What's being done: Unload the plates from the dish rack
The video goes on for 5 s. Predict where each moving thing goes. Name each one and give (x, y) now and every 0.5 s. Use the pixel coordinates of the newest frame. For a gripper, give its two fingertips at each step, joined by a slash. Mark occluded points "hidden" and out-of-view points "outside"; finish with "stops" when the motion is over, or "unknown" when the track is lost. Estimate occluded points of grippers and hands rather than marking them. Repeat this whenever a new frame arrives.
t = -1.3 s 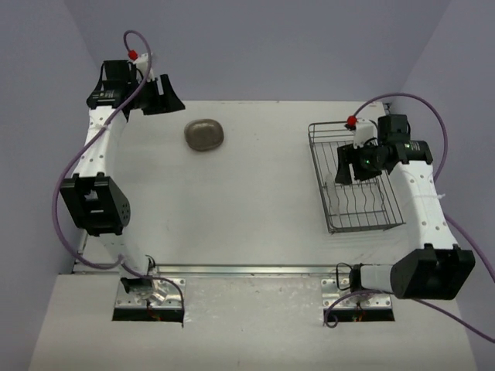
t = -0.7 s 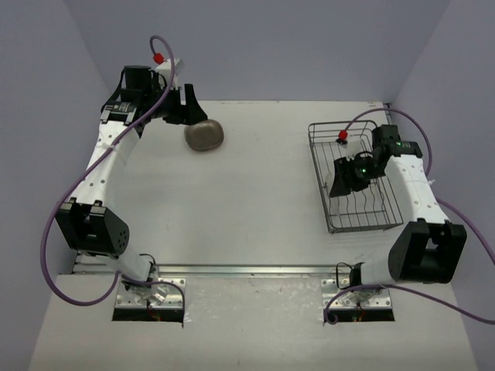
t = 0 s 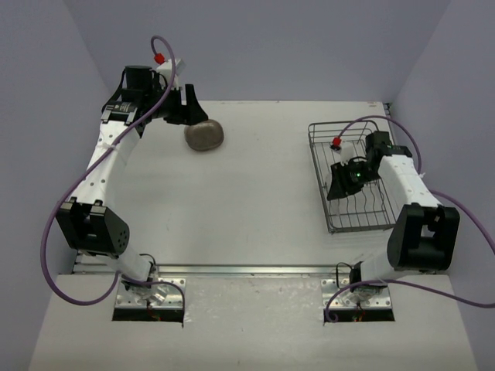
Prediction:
clear glass plate: (333, 194) (335, 181) (342, 150) (284, 168) (268, 190) (269, 189) (267, 185) (264, 186) (239, 161) (208, 129) (200, 124)
robot's left gripper: (193, 114)/(206, 117) (192, 114)/(206, 117) (192, 114)/(207, 117) (193, 116)/(207, 119) (228, 154)/(236, 162) (235, 172)/(241, 178) (243, 174)/(249, 180) (247, 176)/(250, 178) (247, 176)/(247, 176) (185, 118)/(185, 118) (187, 126)/(187, 126)
robot's right gripper: (328, 198)/(332, 196) (328, 193)/(328, 193) (341, 157)/(341, 157) (293, 188)/(293, 188) (284, 201)/(284, 201) (286, 201)/(286, 201) (284, 198)/(284, 198) (280, 200)/(280, 200) (284, 202)/(269, 190) (297, 204)/(291, 179) (298, 206)/(300, 178)

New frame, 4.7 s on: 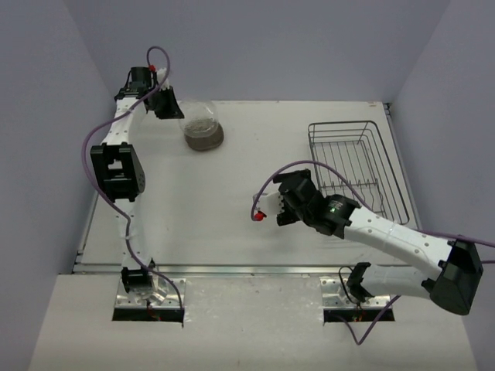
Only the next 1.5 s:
clear glass plate: (198, 118) (201, 128) (203, 134) (203, 134)
robot's left gripper: (183, 116)/(183, 116) (188, 126)/(189, 126) (178, 119)/(192, 116) (168, 125)/(191, 132)
robot's right gripper: (297, 201)/(296, 173) (299, 209)/(300, 181) (296, 180)/(310, 153) (305, 180)/(328, 169)

